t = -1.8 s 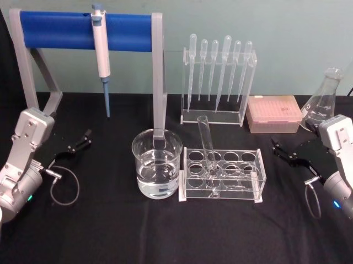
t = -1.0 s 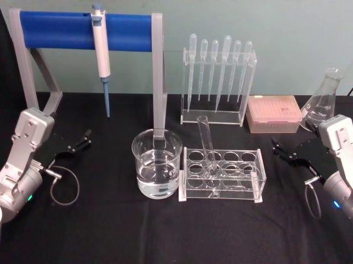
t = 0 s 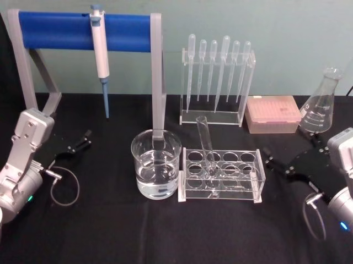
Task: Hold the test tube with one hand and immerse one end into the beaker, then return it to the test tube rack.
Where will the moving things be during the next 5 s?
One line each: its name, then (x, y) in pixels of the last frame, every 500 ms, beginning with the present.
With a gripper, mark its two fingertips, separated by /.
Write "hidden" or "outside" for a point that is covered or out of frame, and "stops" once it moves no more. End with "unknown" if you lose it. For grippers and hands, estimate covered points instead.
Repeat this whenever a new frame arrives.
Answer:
glass test tube: (209, 156) (209, 156) (209, 156) (209, 156) (210, 155) (214, 141) (218, 126) stops
robot's right gripper: (269, 151)/(303, 131) (208, 161)/(234, 135) (185, 147)/(209, 122) (186, 144)/(206, 123) (193, 137)/(202, 128) (199, 122)/(205, 117) (204, 104)/(211, 99) stops

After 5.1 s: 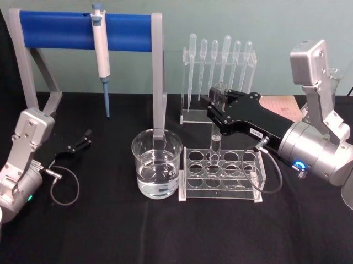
glass test tube: (217, 124) (217, 124) (217, 124) (217, 124) (214, 122) (199, 112) (180, 111) (155, 122) (159, 145) stops
robot's right gripper: (204, 102)/(210, 97) (204, 102)/(211, 97) (204, 102)/(211, 97) (204, 102)/(210, 97) (204, 102)/(210, 97) (199, 98)/(206, 92) (160, 78)/(167, 72) (139, 101)/(145, 95) (143, 126)/(149, 120) stops

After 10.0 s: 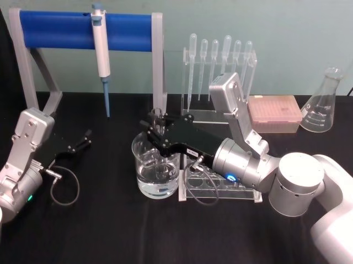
glass test tube: (159, 145) (159, 145) (159, 145) (159, 145) (159, 145) (159, 145) (159, 145) (159, 145) (159, 144) (158, 142) (167, 99)
robot's right gripper: (144, 127)/(149, 121) (144, 127)/(149, 121) (144, 127)/(149, 121) (144, 127)/(149, 121) (144, 127)/(149, 121) (144, 127)/(149, 121) (144, 127)/(149, 121) (144, 127)/(149, 121) (144, 127)/(149, 121) (143, 125)/(149, 119) (150, 74)/(157, 68)

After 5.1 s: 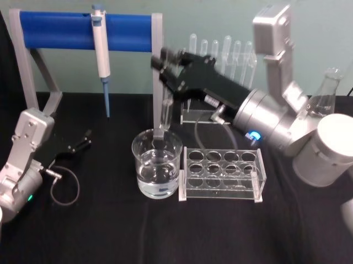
glass test tube: (169, 90) (207, 100) (217, 124) (219, 131) (223, 135) (218, 128) (210, 131) (208, 135) (211, 141) (211, 149) (210, 152)
robot's right gripper: (154, 65)/(161, 58) (194, 73)/(202, 67) (204, 102)/(211, 96) (201, 108)/(208, 102) (203, 108)/(210, 102) (196, 100)/(203, 95) (189, 106)/(196, 101) (188, 110)/(195, 104) (194, 119)/(201, 113) (194, 126)/(201, 120) (189, 134)/(203, 122)

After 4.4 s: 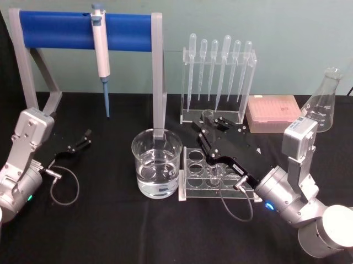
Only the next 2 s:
glass test tube: (212, 148) (210, 152) (209, 155) stops
robot's right gripper: (195, 124)/(202, 119) (190, 132)/(201, 123) (202, 132)/(231, 111) (279, 128)/(318, 115) (270, 153)/(304, 140)

